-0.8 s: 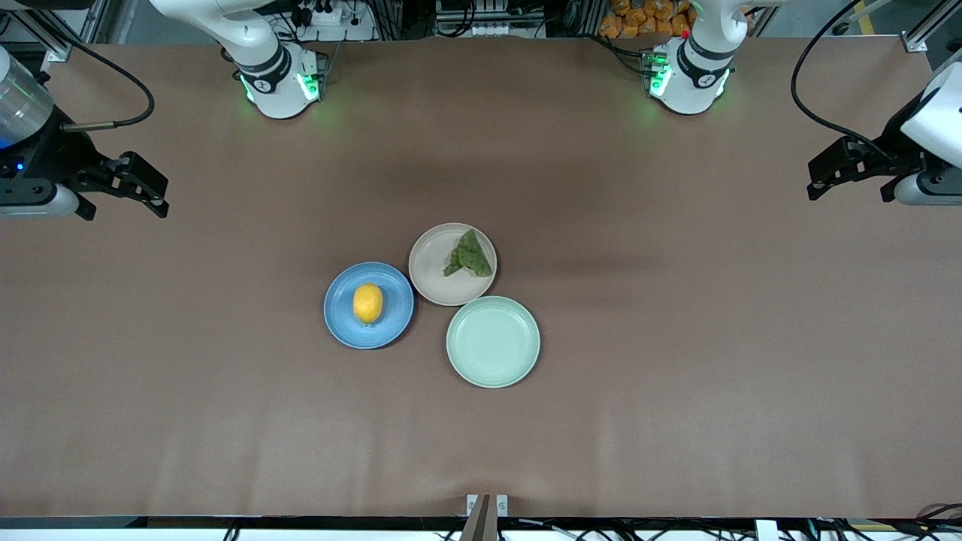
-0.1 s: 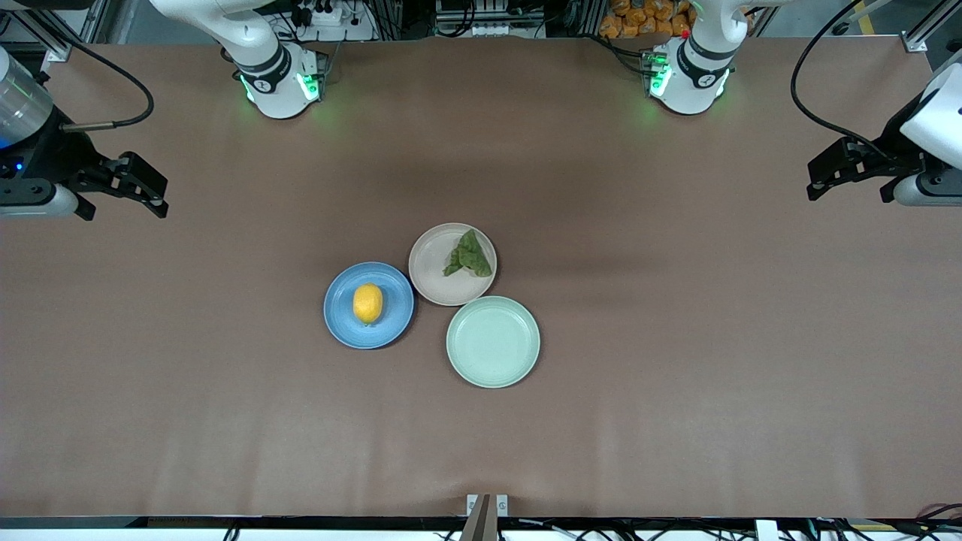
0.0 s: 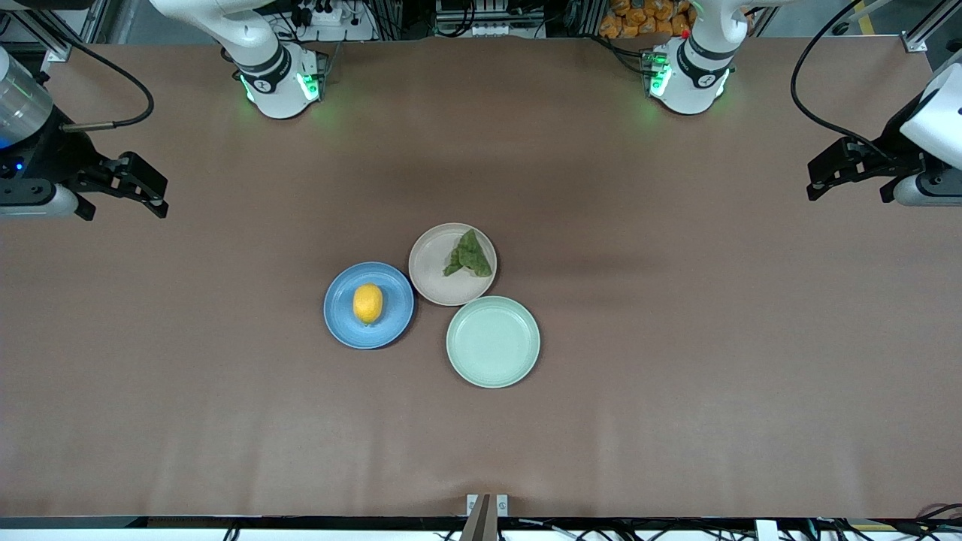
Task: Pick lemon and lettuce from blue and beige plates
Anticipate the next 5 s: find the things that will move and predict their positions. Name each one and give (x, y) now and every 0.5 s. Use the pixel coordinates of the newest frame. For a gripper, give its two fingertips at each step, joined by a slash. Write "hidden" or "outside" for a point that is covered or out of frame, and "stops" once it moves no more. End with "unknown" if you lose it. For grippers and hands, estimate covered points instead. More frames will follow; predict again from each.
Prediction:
yellow lemon: (368, 304) (368, 304) (368, 304) (368, 304) (368, 304) (368, 304) (368, 304) (368, 304) (368, 304) (366, 304) (337, 300)
robot's left gripper: (812, 196)/(879, 197) (790, 199)/(856, 203) (678, 205)/(738, 209) (576, 217)/(630, 223) (515, 231)/(564, 235) (479, 244)/(526, 247) (450, 250)/(495, 256) (431, 247)/(472, 256) (435, 249)/(472, 259) (442, 255)/(478, 267) (449, 261)/(472, 269)
robot's right gripper: (96, 215)/(163, 212) (86, 216)/(153, 215) (87, 217)/(154, 215) (143, 242)/(207, 237) (240, 292)/(294, 285) (316, 303)/(362, 298) (333, 311)/(376, 307) (342, 309)/(382, 305) (344, 306)/(383, 303) (353, 306)/(378, 304) (329, 303)/(355, 301)

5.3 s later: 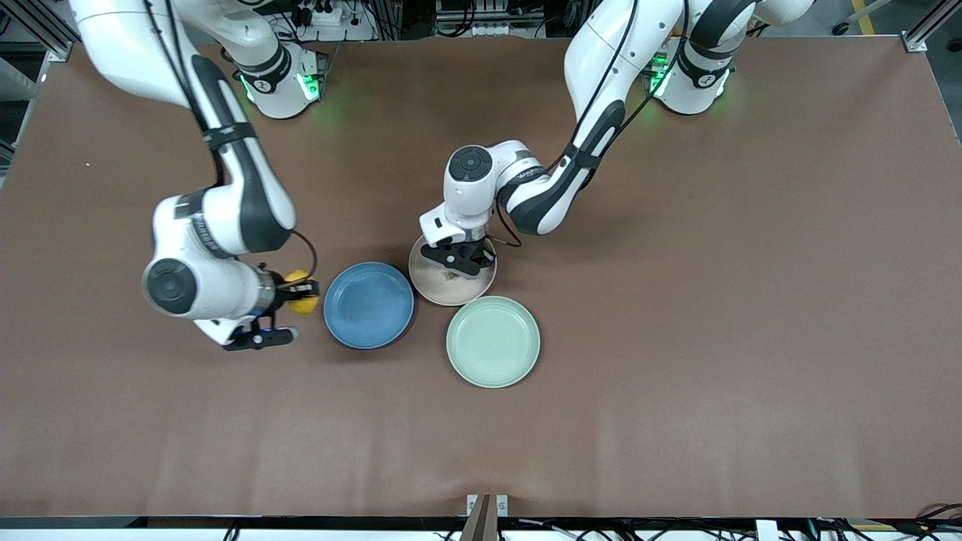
yellow lemon: (301, 293) (250, 278) (223, 269) (226, 270) stops
green lettuce leaf: (469, 255) hidden hidden hidden (696, 307) (684, 308) stops
robot's left gripper: (462, 268)/(465, 269) (485, 277)/(486, 277) (601, 303)/(602, 303) (675, 318)/(676, 318) (690, 322)/(701, 321) (703, 339)/(748, 333) (750, 303)/(808, 295) (783, 254)/(849, 255) (797, 236)/(862, 237) (798, 228)/(862, 229) (801, 226)/(865, 226)
robot's right gripper: (286, 295)/(312, 291) (231, 283)/(255, 277) (212, 273)/(233, 267) (212, 274)/(233, 269) (212, 274)/(235, 268) (189, 277)/(223, 267) (120, 291)/(164, 274) (62, 269)/(118, 254) (42, 233)/(106, 221) (62, 225)/(127, 218) (61, 225)/(125, 219)

